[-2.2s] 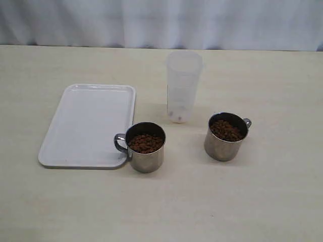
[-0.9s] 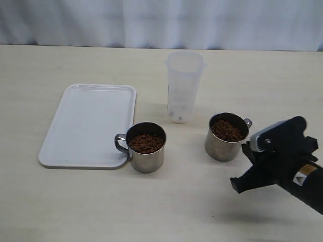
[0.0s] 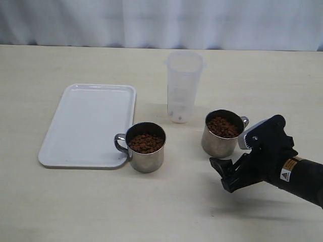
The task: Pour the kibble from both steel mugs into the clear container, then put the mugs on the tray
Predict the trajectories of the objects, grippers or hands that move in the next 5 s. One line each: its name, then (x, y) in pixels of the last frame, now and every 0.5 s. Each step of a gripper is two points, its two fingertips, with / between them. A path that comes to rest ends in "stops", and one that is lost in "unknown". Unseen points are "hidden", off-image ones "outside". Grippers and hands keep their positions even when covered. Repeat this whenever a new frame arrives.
steel mug: (223, 134) (219, 132) (217, 131) (217, 129) (218, 127) (219, 125) (223, 125) (249, 100) (272, 81) (267, 87) (258, 95)
robot's right gripper: (216, 158)/(240, 141) (207, 154)/(229, 136) (207, 138)/(229, 122) (204, 135)/(226, 118) (203, 129)/(225, 113) (202, 128)/(224, 113) (205, 127)/(224, 113) (228, 108)/(254, 95) (256, 79)/(288, 66) (243, 92)/(272, 75) (237, 103)/(265, 86)

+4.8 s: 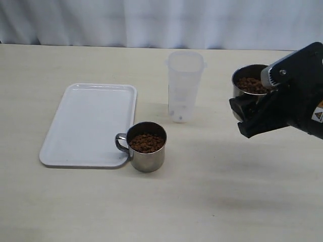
steel mug: (253, 93) (264, 97) (265, 89) (253, 65) (241, 40) (220, 27) (212, 26) (205, 26) (203, 31) (202, 29) (200, 26)
robot's right gripper: (236, 98)/(265, 81) (246, 101)/(275, 86) (252, 98)/(281, 83) (248, 63)/(276, 44) (222, 52)/(244, 26) (209, 42)/(225, 12) (204, 43)/(211, 9) (200, 38)/(202, 3) (199, 45)/(196, 13) (200, 44)/(194, 13) (197, 37)/(192, 5)

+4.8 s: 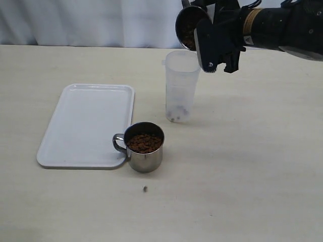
steel mug: (201, 26) (199, 27) (201, 29) (201, 29) (201, 29) (196, 28) (195, 24) (193, 23) (189, 23) stops
robot's right gripper: (199, 39)/(194, 7) (198, 41)/(191, 10) (201, 42)/(193, 12) (200, 44)/(192, 14) (202, 44)/(194, 14) (196, 41)/(185, 13) (198, 38)/(185, 10) (198, 34)/(182, 9) (196, 31)/(178, 7) (194, 34)/(173, 13) (196, 33)/(175, 14)

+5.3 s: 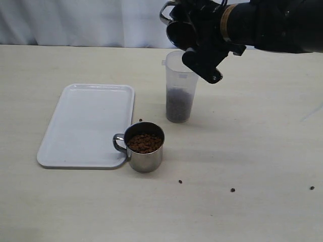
steel mug: (190, 24) (188, 23) (185, 23) (185, 23) (186, 21) (188, 21) (195, 20) (211, 15) (231, 18) (253, 54) (238, 82)
robot's right gripper: (197, 33)/(175, 14) (197, 33)/(174, 16) (201, 32)/(176, 17) (203, 31)/(177, 16) (202, 29)/(175, 15) (201, 31)/(173, 18) (205, 33)/(178, 17) (206, 29)/outside (221, 26)/outside (233, 71)/(253, 54) (217, 116)/(228, 99)

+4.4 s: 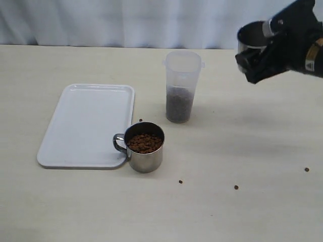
steel mug: (256, 48) (241, 76) (227, 104) (224, 109) stops
robot's right gripper: (241, 52)/(264, 34) (220, 115)/(232, 98) (211, 117)/(222, 100) (217, 106)/(231, 89) (232, 85)/(247, 77) (309, 103)/(312, 103) outside outside outside outside outside

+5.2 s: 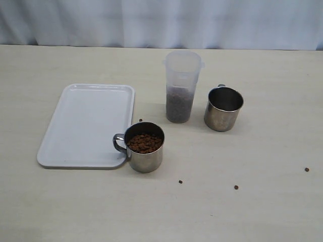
steel mug: (143, 147) (143, 147) (143, 147) (143, 147) (143, 147) (143, 147) (143, 147) (144, 147) (144, 143) (144, 140) (145, 139)
robot's left gripper: outside outside outside outside outside (78, 154)/(78, 154) (114, 145)/(128, 173) (127, 137)/(141, 164) (141, 134)/(151, 161) (143, 124)/(152, 151) (151, 127)/(159, 153)

